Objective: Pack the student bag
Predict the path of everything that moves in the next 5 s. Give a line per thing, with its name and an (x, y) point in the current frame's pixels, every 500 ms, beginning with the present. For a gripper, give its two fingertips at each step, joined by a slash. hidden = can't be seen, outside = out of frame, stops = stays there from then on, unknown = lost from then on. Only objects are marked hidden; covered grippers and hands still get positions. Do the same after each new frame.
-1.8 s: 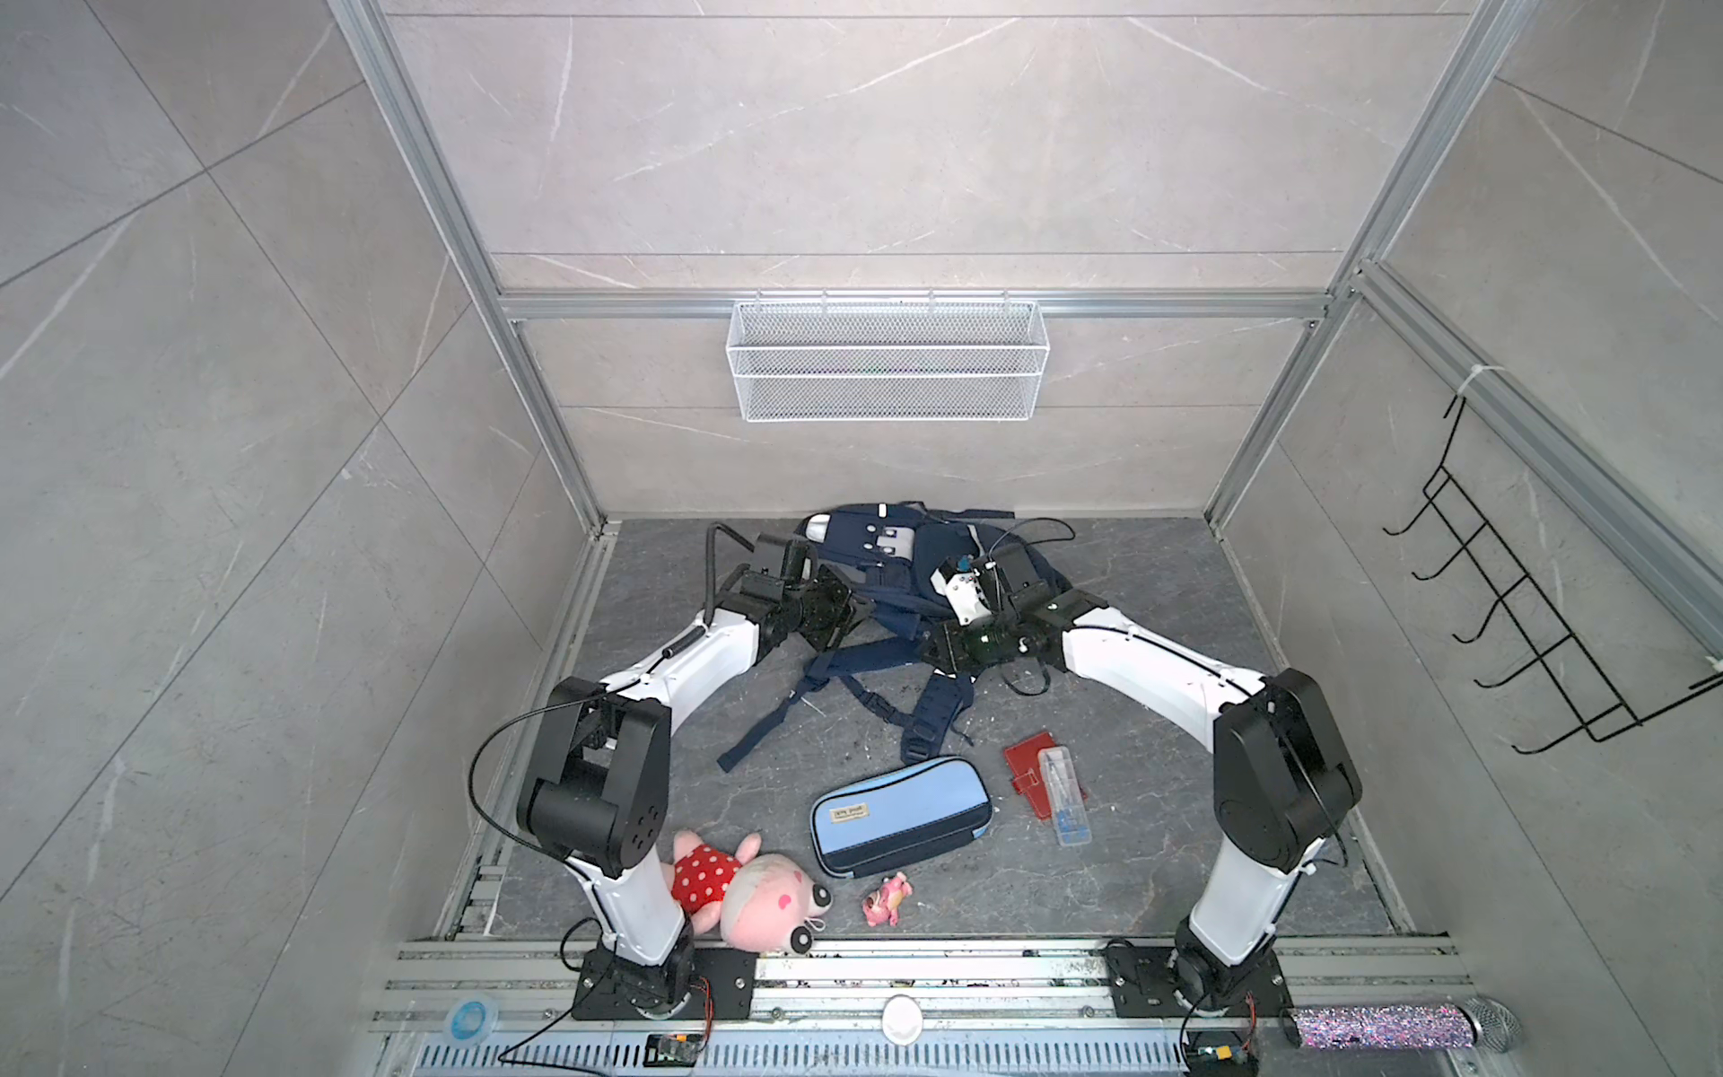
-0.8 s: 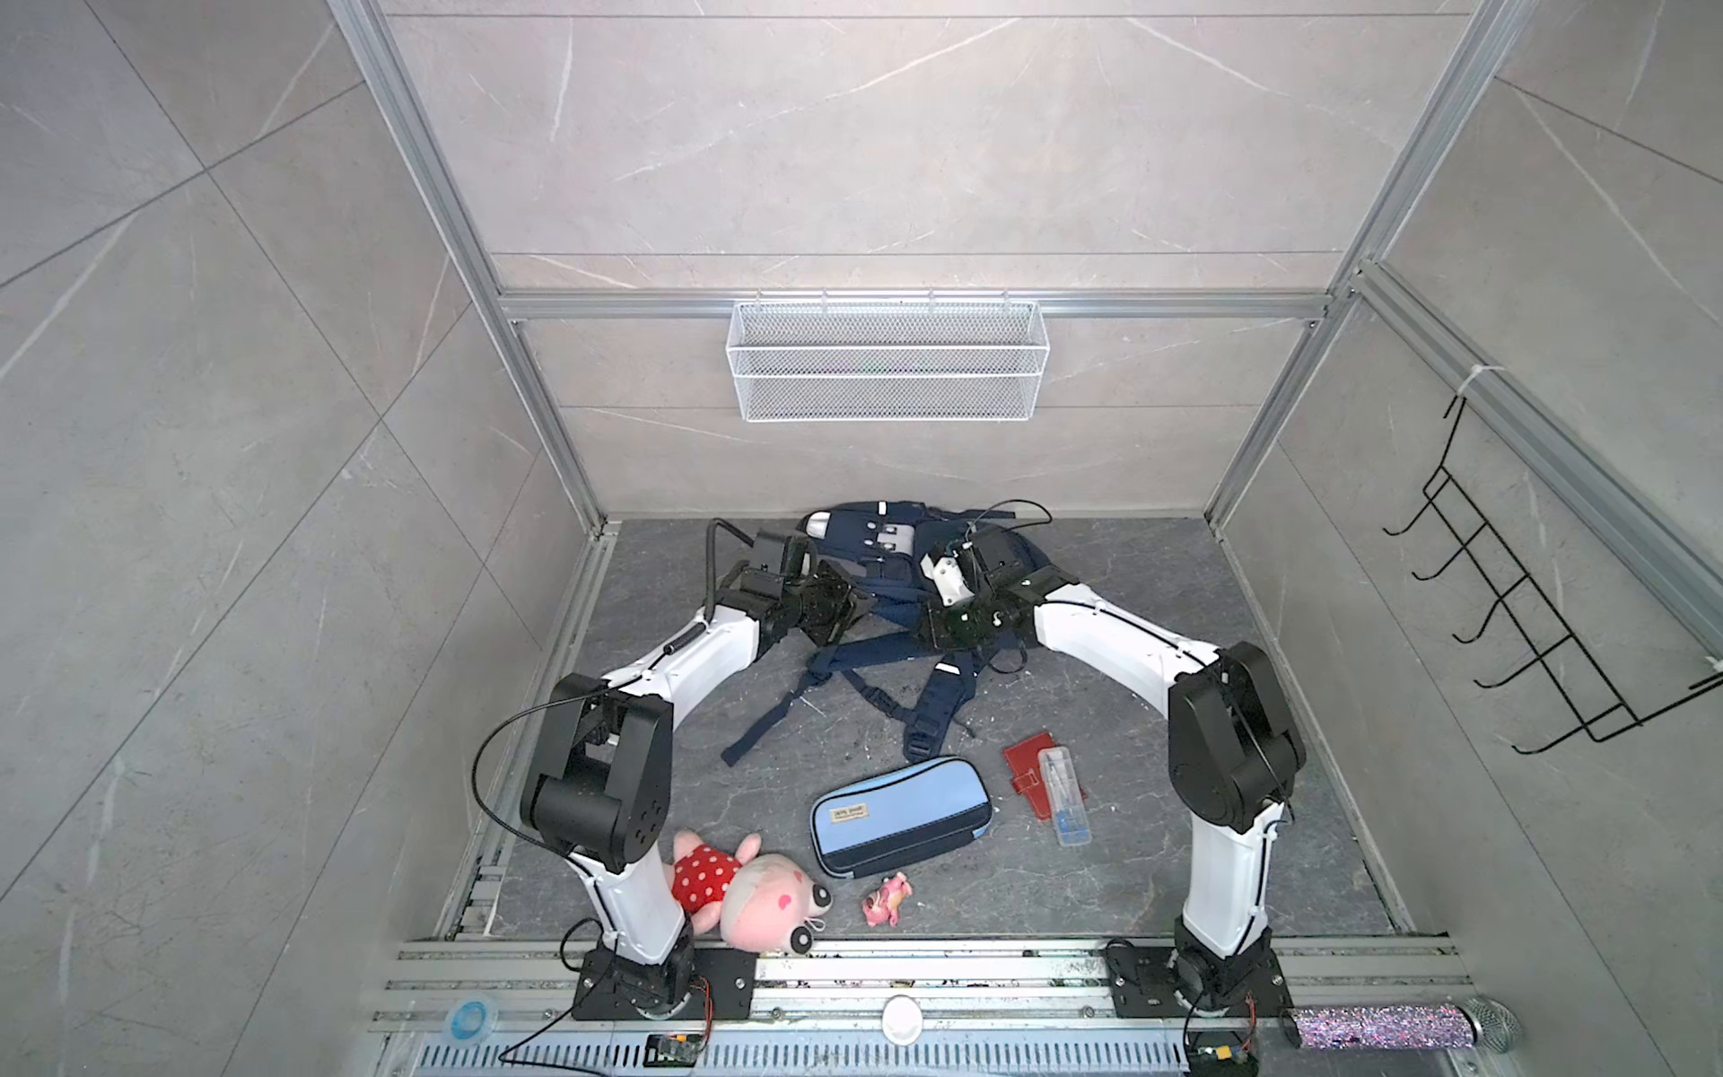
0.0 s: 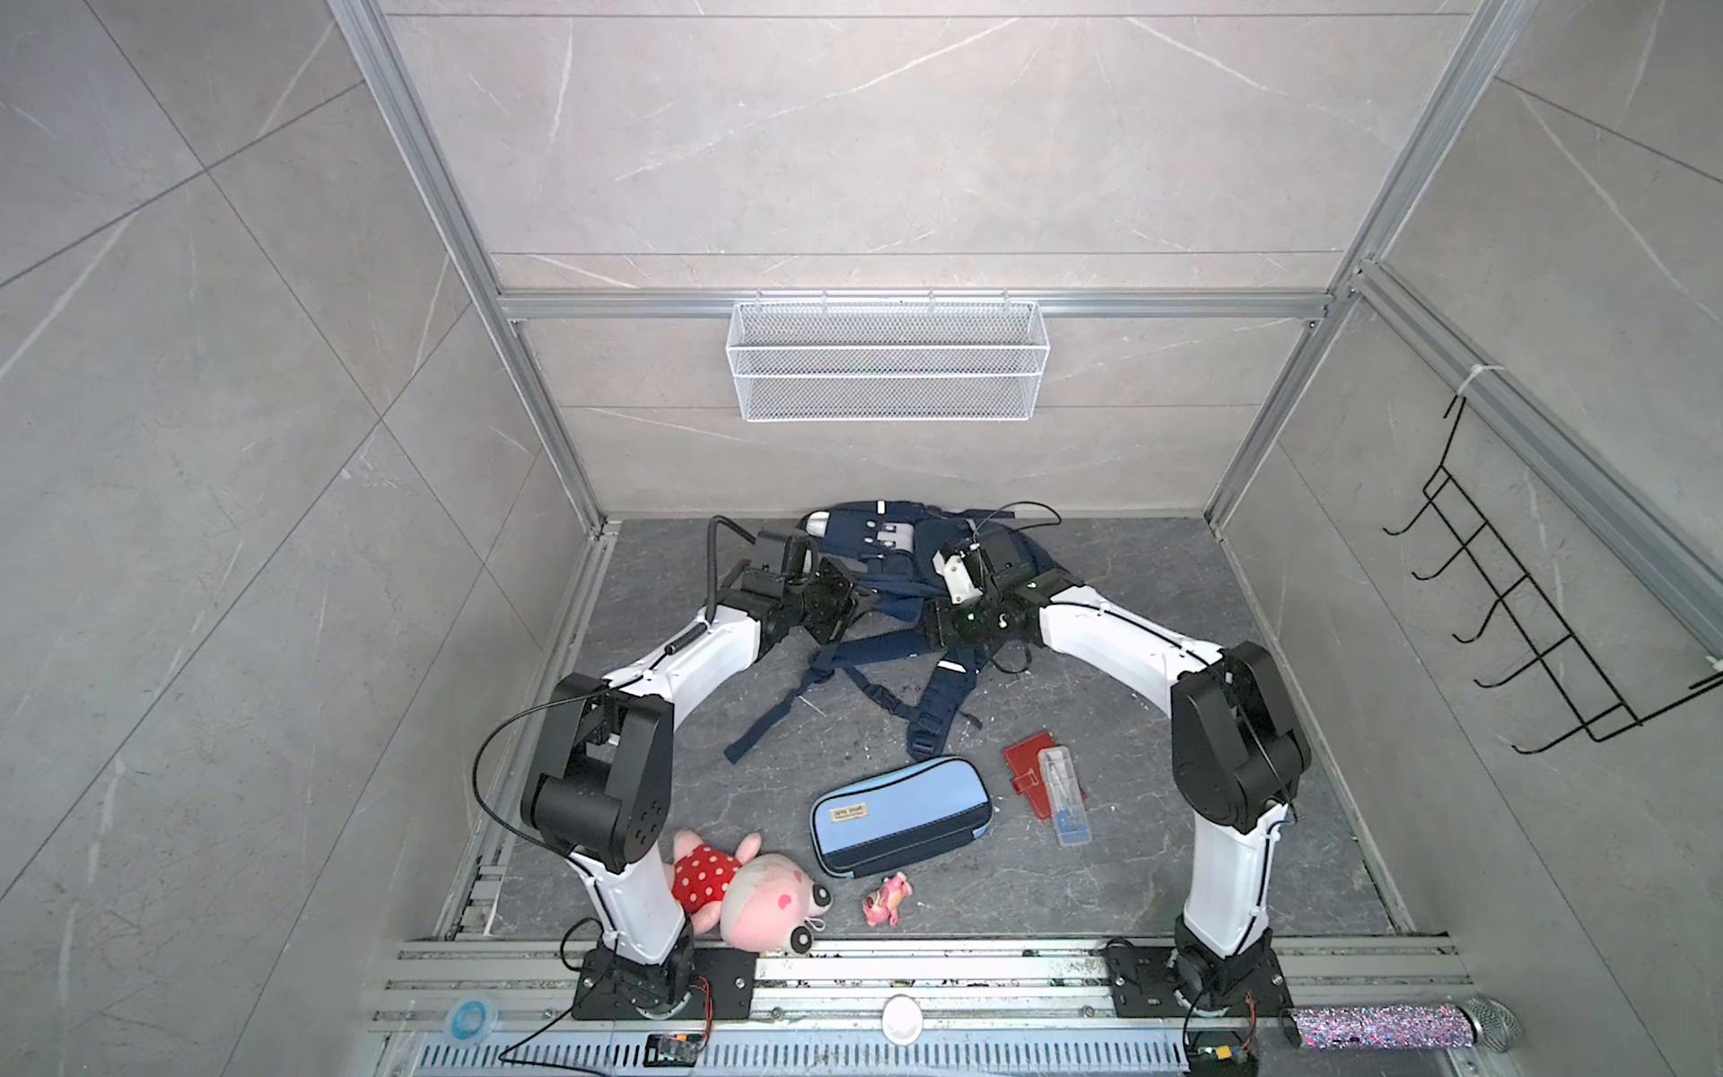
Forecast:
navy blue backpack: (915, 565) (915, 565) (917, 565) (910, 572) (897, 578) (883, 582) (870, 587) (861, 590) (860, 590) (849, 593) (838, 595)
robot's left gripper: (877, 597)/(877, 597) (877, 592)/(877, 592) (879, 596)/(880, 596) (848, 606)/(848, 606) (819, 604)/(831, 587) (809, 662)/(856, 626) (873, 690)/(895, 666) (873, 687)/(905, 647) (884, 665)/(884, 665) (849, 667)/(849, 667) (831, 665)/(832, 665)
robot's right gripper: (917, 633)/(944, 631) (926, 625)/(931, 624) (964, 627)/(966, 627) (1017, 629)/(1019, 630) (1014, 636)/(1016, 636) (967, 659)/(968, 659) (945, 678)/(946, 678) (955, 697)/(956, 697) (972, 689)/(974, 688) (1044, 666)/(1044, 666) (998, 648)/(1015, 647)

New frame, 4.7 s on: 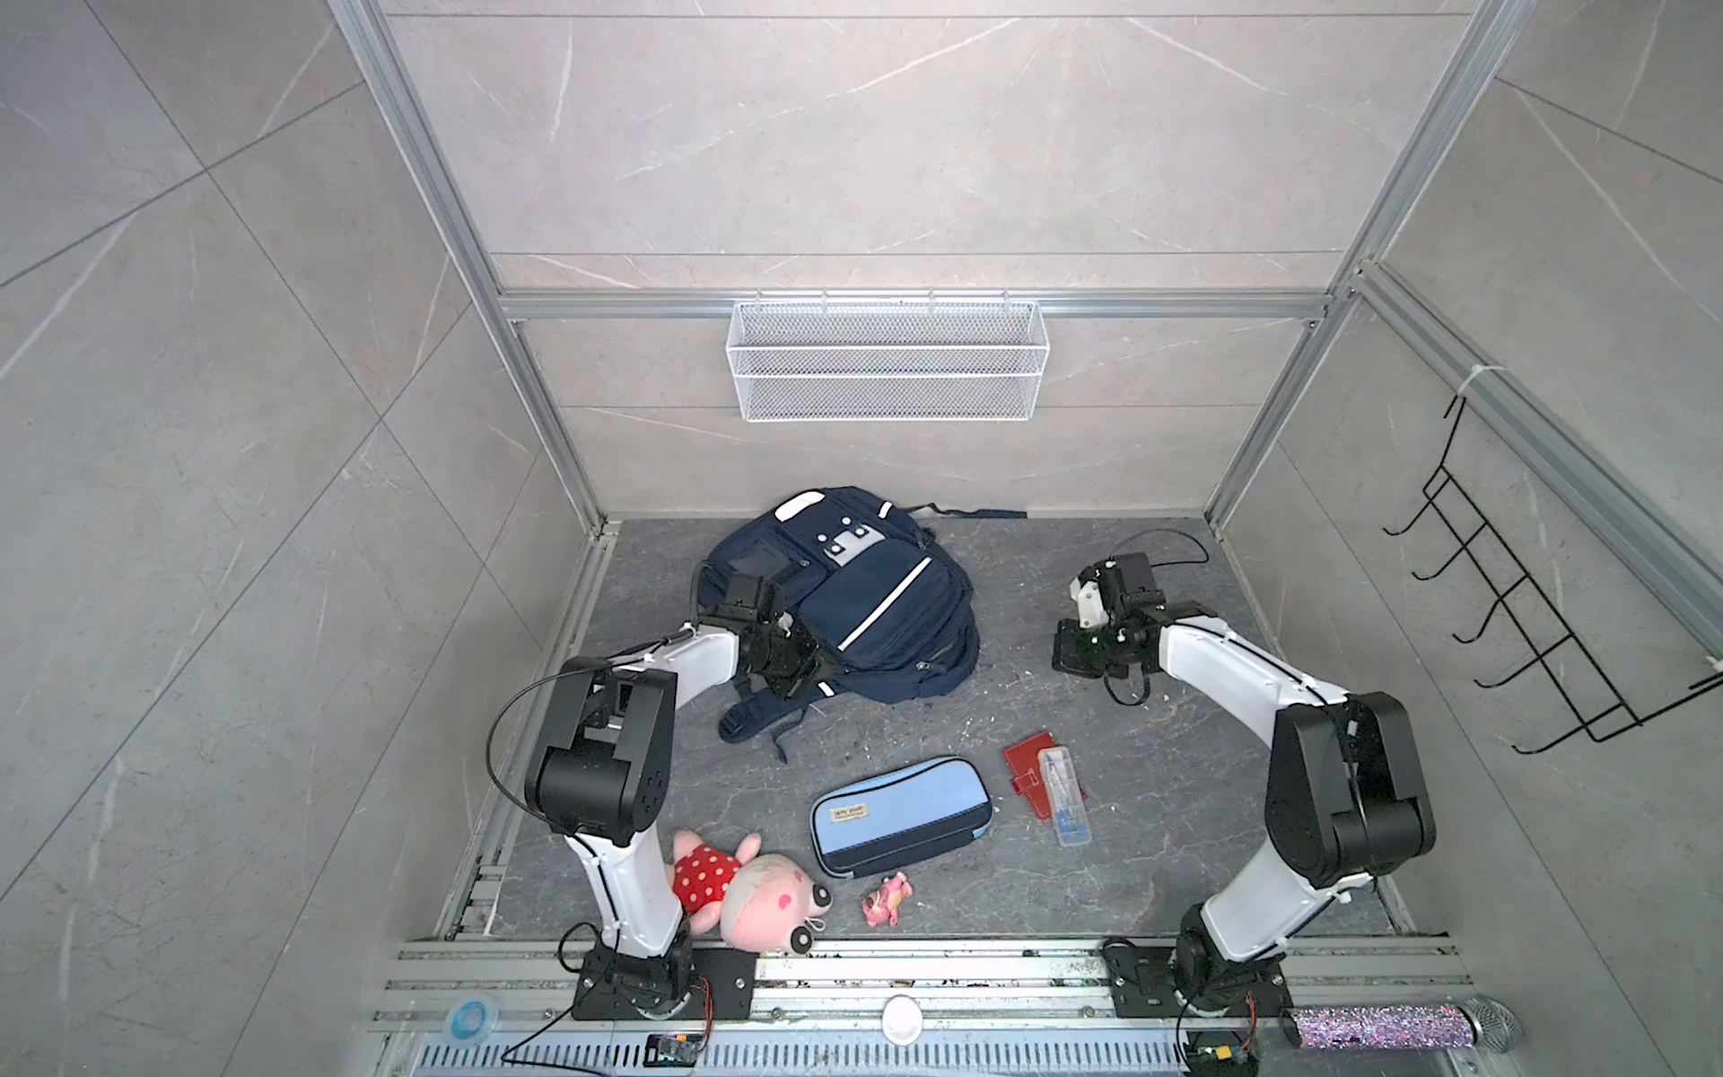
navy blue backpack: (840, 595) (837, 595) (837, 595) (835, 595) (835, 595) (847, 596) (874, 598) (896, 598) stops
robot's left gripper: (836, 669)/(836, 669) (831, 666)/(832, 665) (832, 666)/(832, 666) (832, 666)/(833, 666) (832, 667)/(833, 666) (836, 670)/(837, 669) (867, 652)/(868, 652) (837, 664)/(881, 639) (862, 673)/(910, 643) (891, 696)/(896, 692) (866, 692)/(867, 691)
robot's right gripper: (1055, 659)/(1055, 659) (943, 644)/(971, 631) (927, 682)/(950, 668) (911, 685)/(933, 670) (913, 678)/(915, 677) (957, 674)/(959, 674) (1009, 667)/(1011, 667) (950, 706)/(952, 705) (920, 704)/(921, 704) (917, 716)/(918, 716) (952, 709)/(953, 709)

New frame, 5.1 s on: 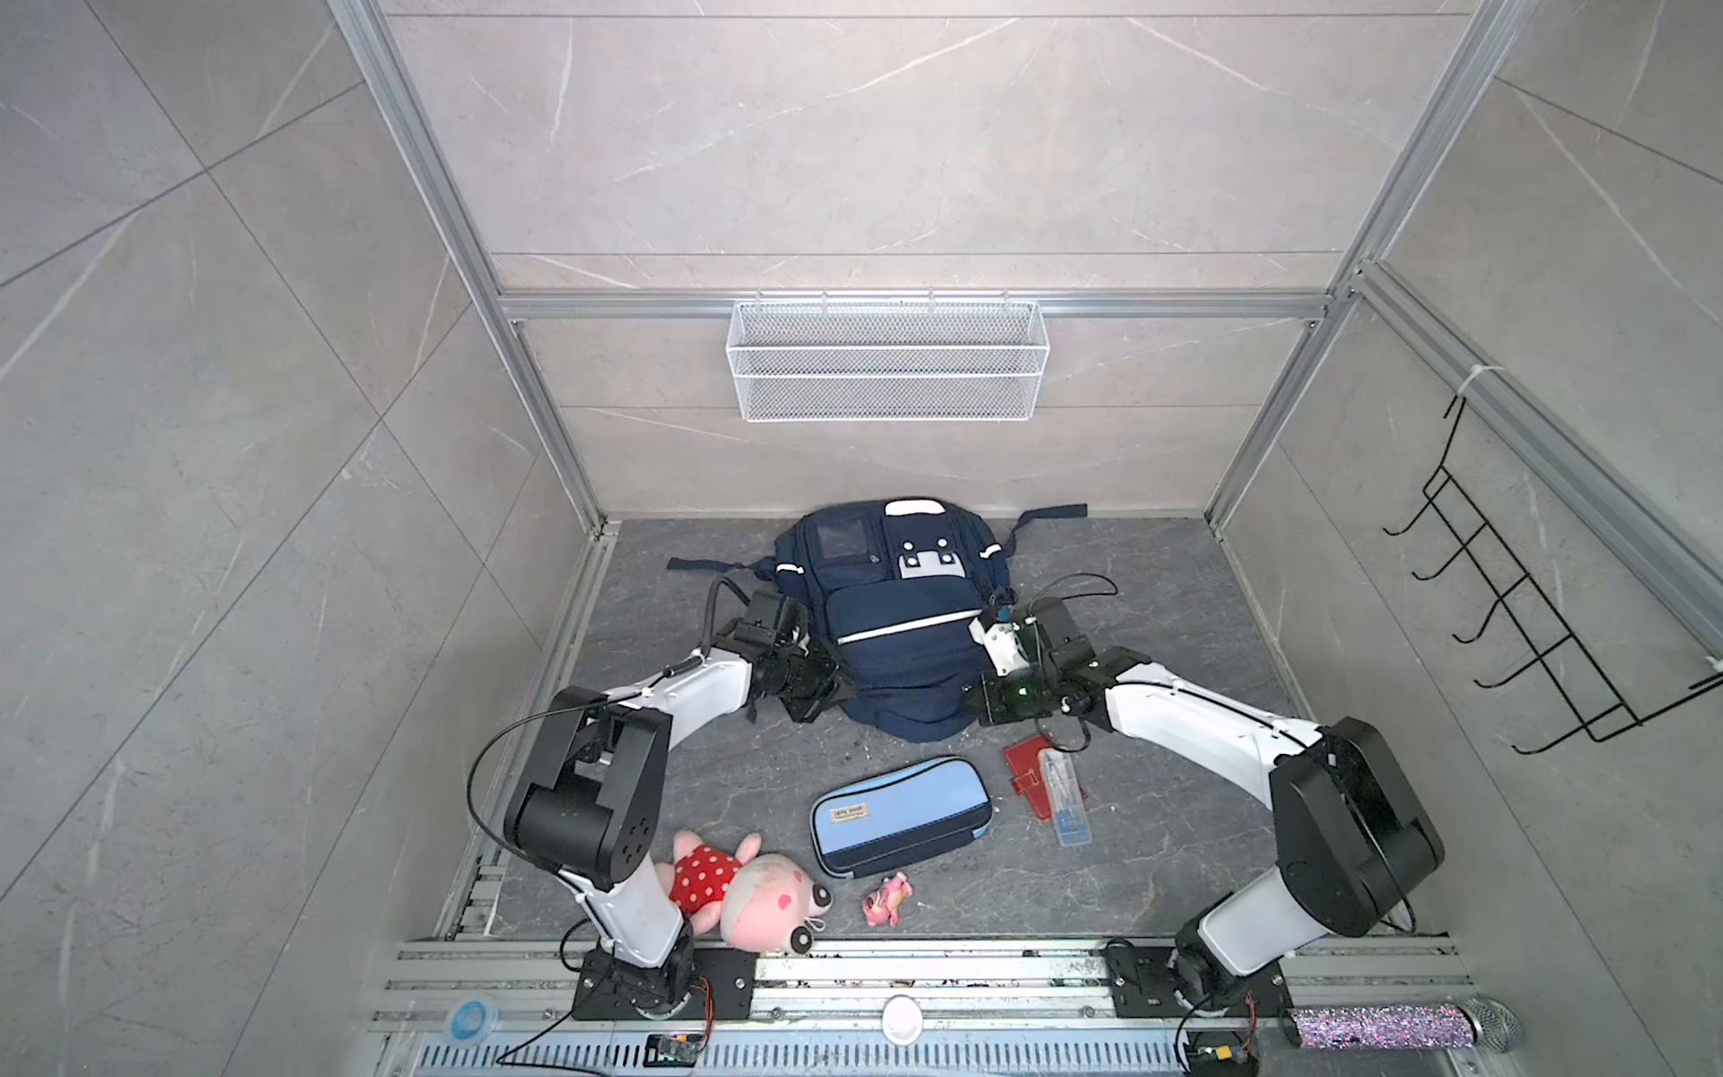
navy blue backpack: (891, 611) (903, 616) (929, 611) (931, 600) (931, 600) (931, 602) (929, 606) (931, 611) (929, 611) (924, 616) (912, 628)
robot's left gripper: (852, 689)/(853, 689) (813, 673)/(814, 673) (815, 644)/(827, 635) (831, 699)/(878, 666) (871, 682)/(872, 681) (871, 681)/(874, 679) (869, 688)/(872, 686) (838, 698)/(879, 675) (786, 610)/(821, 585) (818, 672)/(834, 660) (816, 692)/(833, 680)
robot's right gripper: (965, 704)/(966, 704) (987, 705)/(989, 705) (993, 707)/(994, 706) (953, 696)/(954, 695) (968, 688)/(969, 687) (1020, 662)/(1022, 662) (1024, 659)/(1026, 659) (1033, 641)/(1071, 648) (1026, 614)/(1063, 626) (1009, 599)/(1029, 605) (1002, 596)/(1032, 597)

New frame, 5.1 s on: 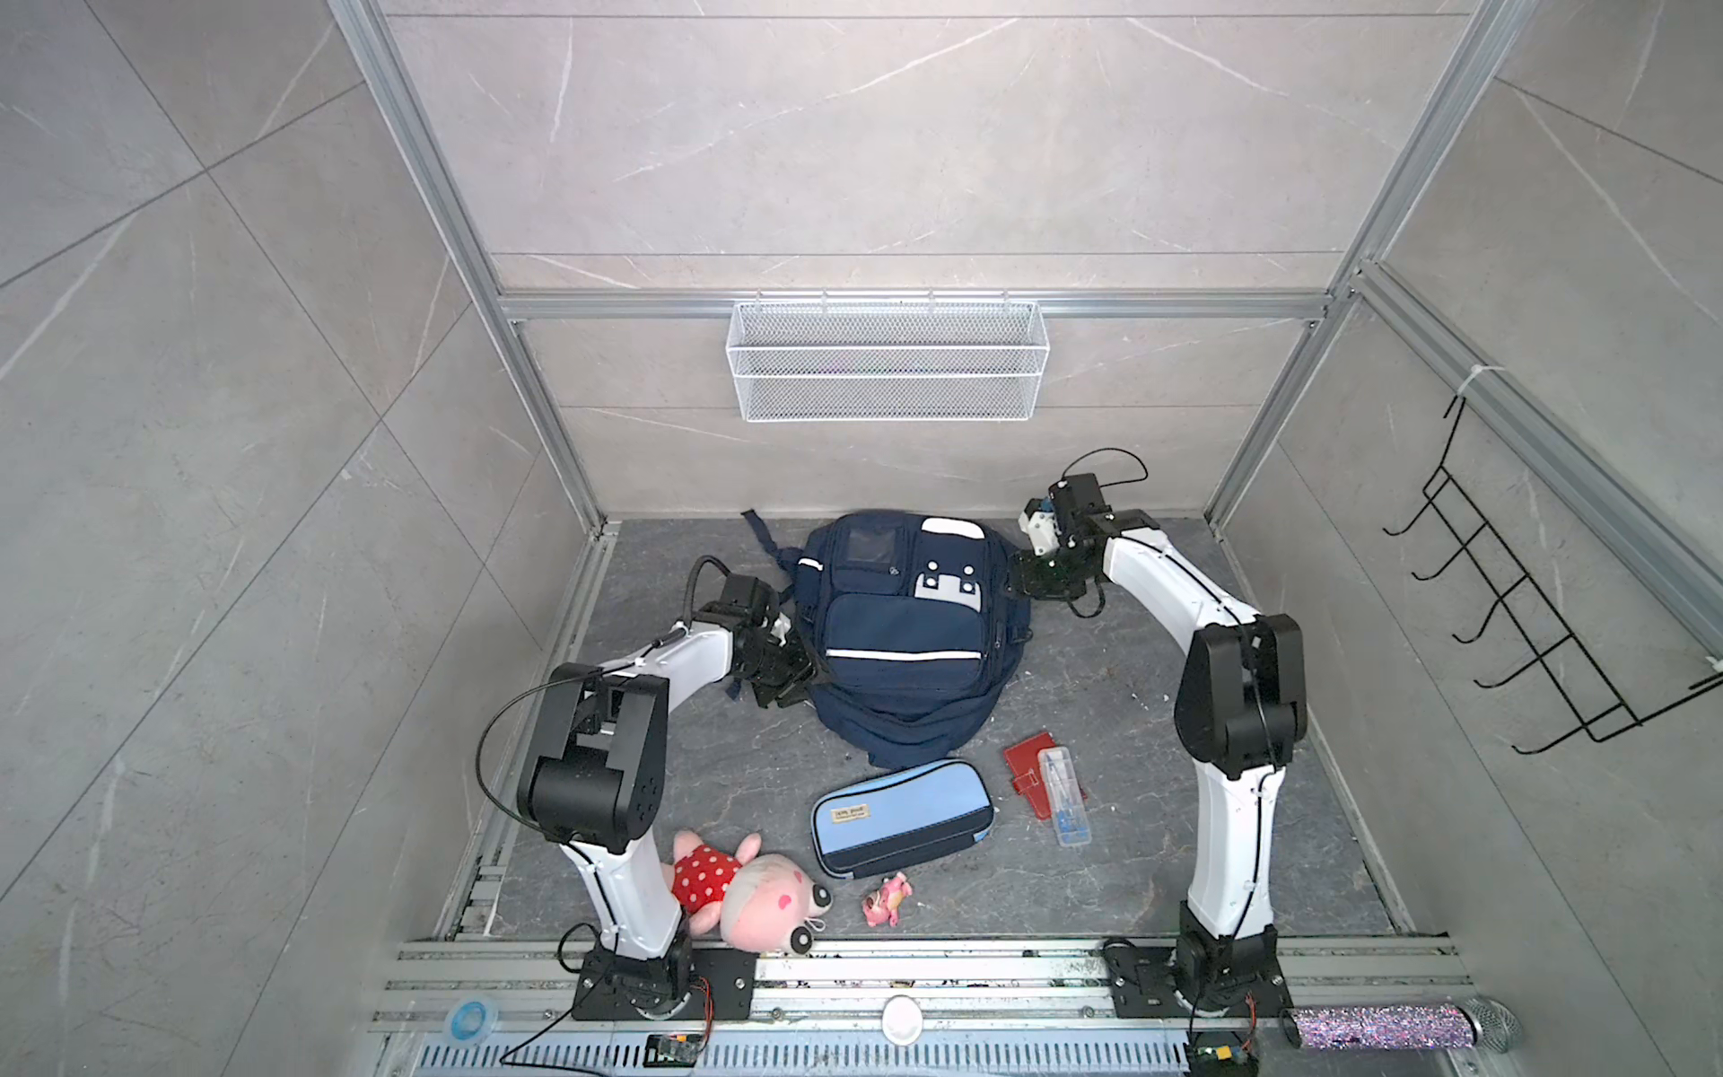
navy blue backpack: (910, 630) (908, 630) (912, 632) (917, 635) (921, 635) (921, 635) (932, 641) (949, 643) (964, 641) stops
robot's left gripper: (816, 691)/(832, 680) (817, 691)/(833, 680) (817, 691)/(833, 680) (820, 690)/(834, 679) (822, 688)/(833, 679) (823, 688)/(834, 680) (827, 689)/(837, 680) (842, 692)/(845, 689) (873, 700)/(875, 698) stops
robot's right gripper: (1002, 592)/(1031, 592) (989, 623)/(1008, 623) (989, 632)/(997, 631) (1001, 641)/(1007, 641) (1007, 645)/(1014, 646) (1011, 647)/(1014, 648) (1023, 663)/(1025, 663) (1049, 656)/(1050, 657) (1075, 659)/(1079, 664) (1090, 623)/(1115, 647) (1067, 644)/(1095, 635)

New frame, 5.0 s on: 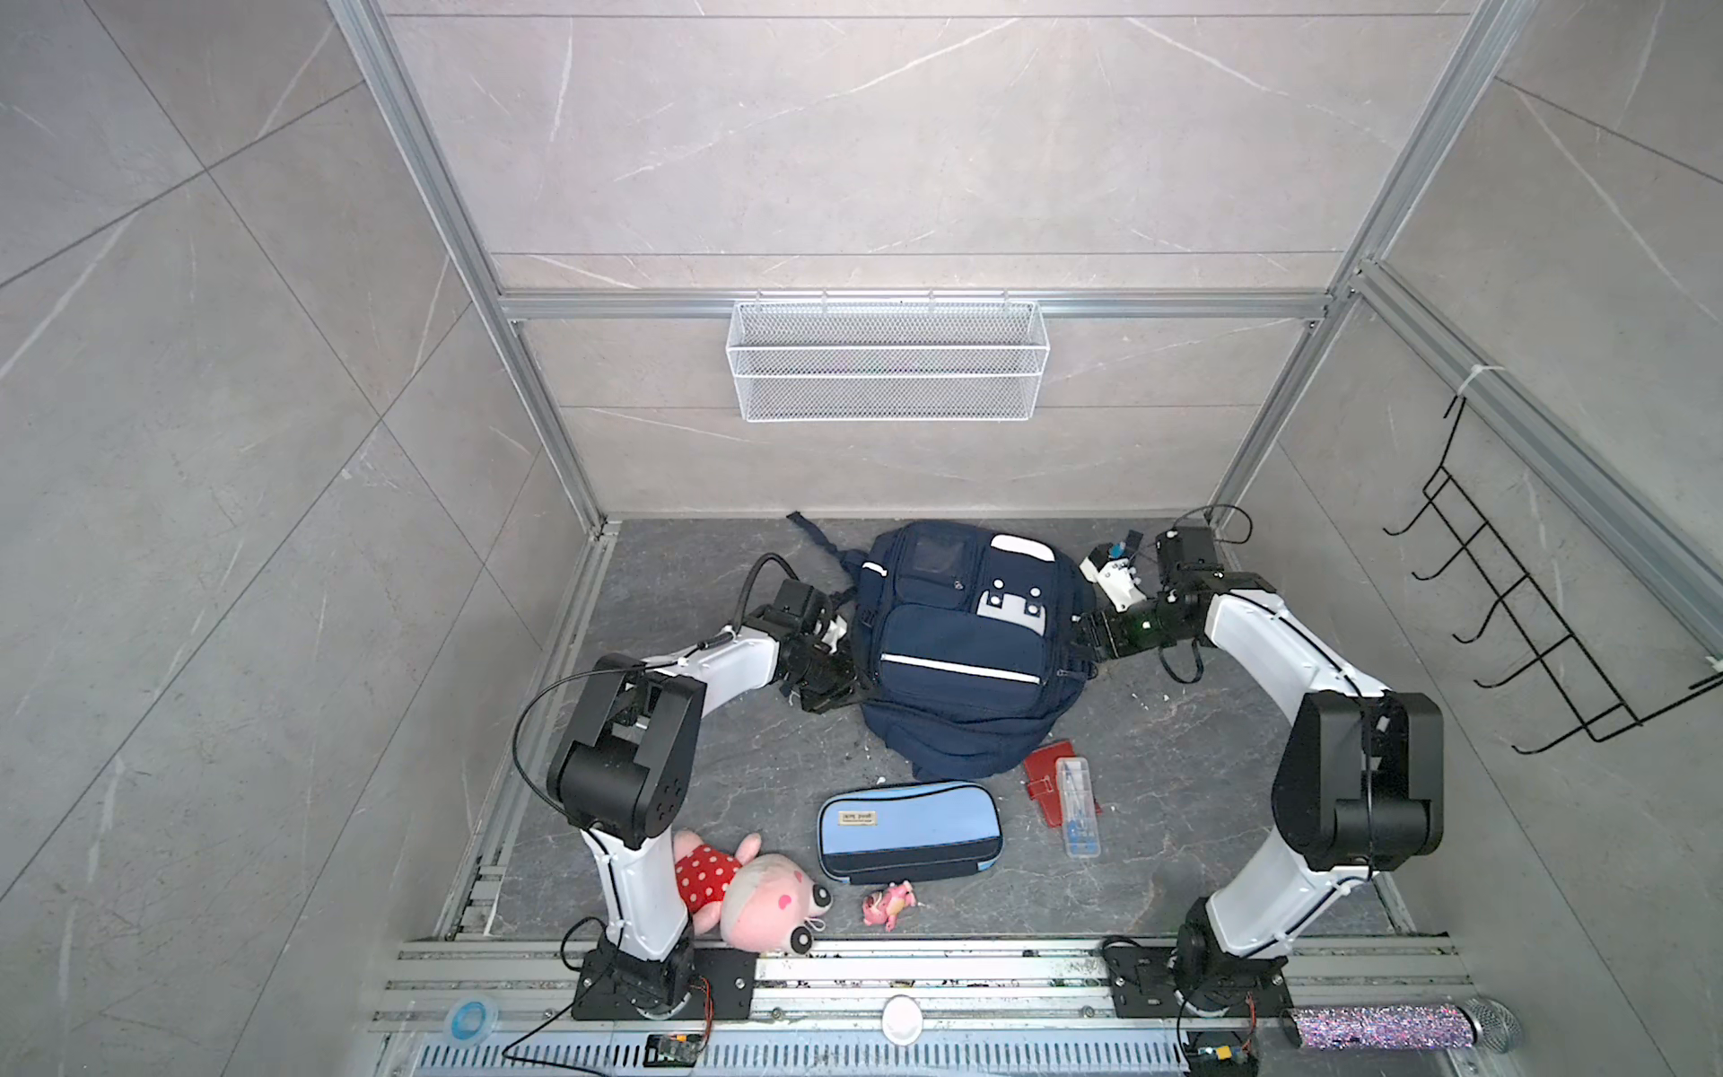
navy blue backpack: (969, 644) (946, 632) (926, 614) (926, 606) (924, 606) (923, 606) (923, 606) (923, 606) (925, 610) (929, 623) (926, 632)
robot's left gripper: (871, 695)/(872, 694) (845, 668)/(847, 667) (824, 640)/(825, 639) (824, 638)/(826, 638) (825, 638)/(827, 637) (827, 639)/(828, 638) (827, 638)/(828, 638) (828, 639)/(829, 638) (828, 640)/(829, 639) (834, 656)/(835, 655) (826, 722)/(863, 700)
robot's right gripper: (1068, 644)/(1095, 635) (1023, 684)/(1040, 668) (1024, 676)/(1042, 661) (1020, 646)/(1036, 632) (1014, 637)/(1024, 628) (1008, 650)/(1020, 639) (1010, 652)/(1021, 643) (1012, 654)/(1017, 650) (1011, 664)/(1012, 663) (1004, 695)/(1005, 694) (1001, 687)/(1002, 686)

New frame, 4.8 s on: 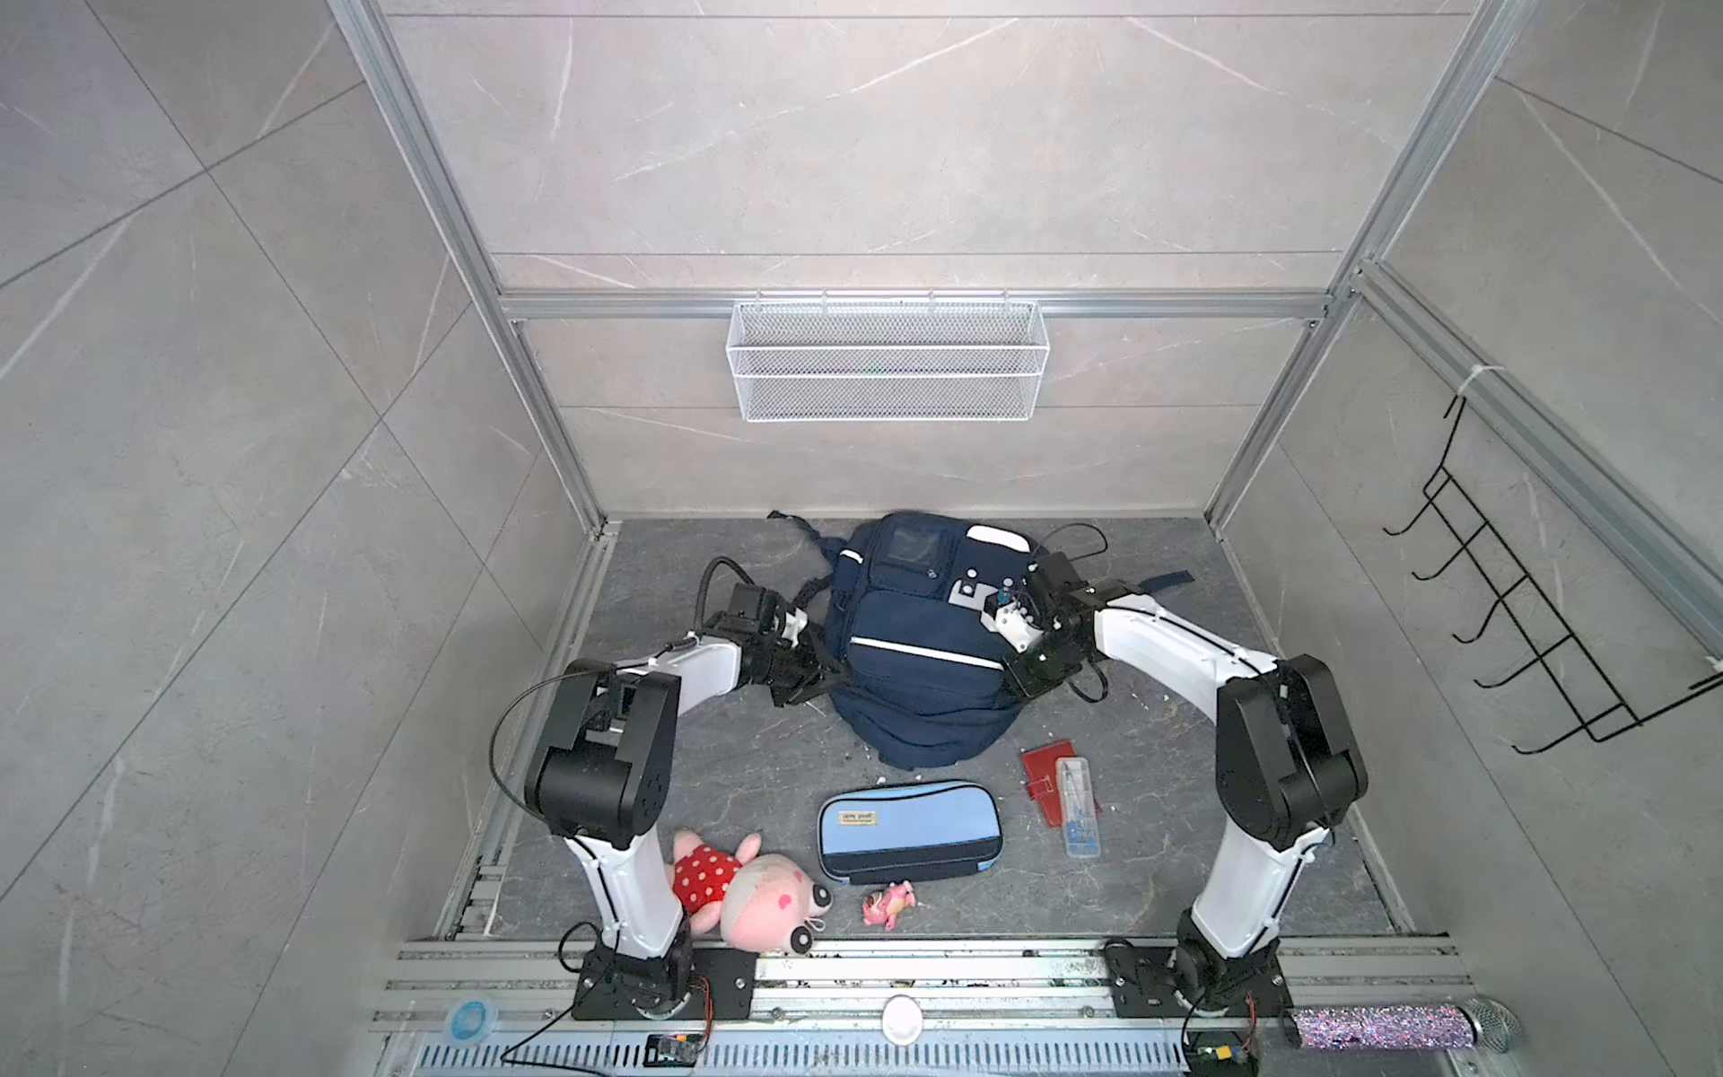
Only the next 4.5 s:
navy blue backpack: (931, 633) (918, 630) (913, 619) (915, 617) (928, 623) (875, 610) (845, 608) stops
robot's left gripper: (842, 684)/(850, 678) (807, 635)/(843, 619) (827, 637)/(848, 628) (847, 635)/(850, 633) (848, 611)/(850, 607) (814, 616)/(815, 613) (836, 637)/(866, 640) (863, 635)/(897, 651) (880, 639)/(881, 640) (874, 614)/(875, 614)
robot's right gripper: (1006, 690)/(1007, 689) (1003, 677)/(1004, 676) (1001, 648)/(1002, 647) (1008, 646)/(1009, 645) (996, 710)/(998, 709) (974, 645)/(975, 644) (955, 608)/(956, 607) (952, 609)/(954, 608) (950, 608)/(951, 607) (931, 627)/(932, 626)

